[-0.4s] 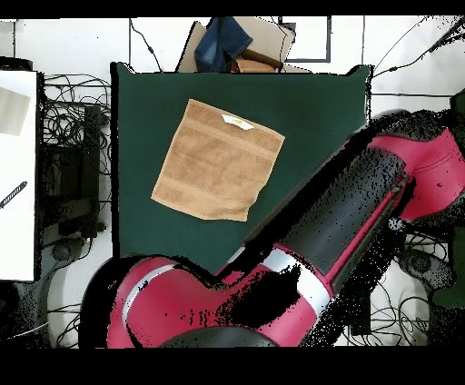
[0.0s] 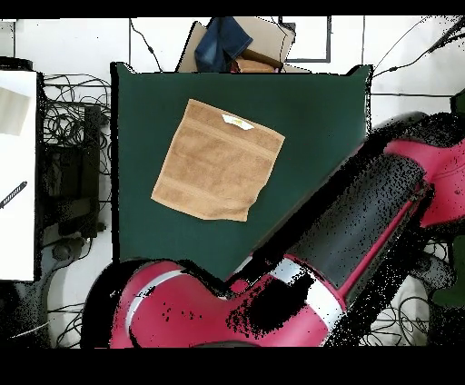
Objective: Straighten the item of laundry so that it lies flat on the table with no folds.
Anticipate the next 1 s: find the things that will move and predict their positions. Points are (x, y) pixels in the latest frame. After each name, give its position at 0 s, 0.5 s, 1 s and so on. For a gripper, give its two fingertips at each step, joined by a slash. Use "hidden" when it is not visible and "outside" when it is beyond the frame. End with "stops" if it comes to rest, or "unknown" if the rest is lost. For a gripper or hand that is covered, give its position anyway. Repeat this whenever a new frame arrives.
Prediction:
black robot gripper: (325, 184)/(326, 190) (318, 186)/(320, 190) (299, 185)/(301, 189)

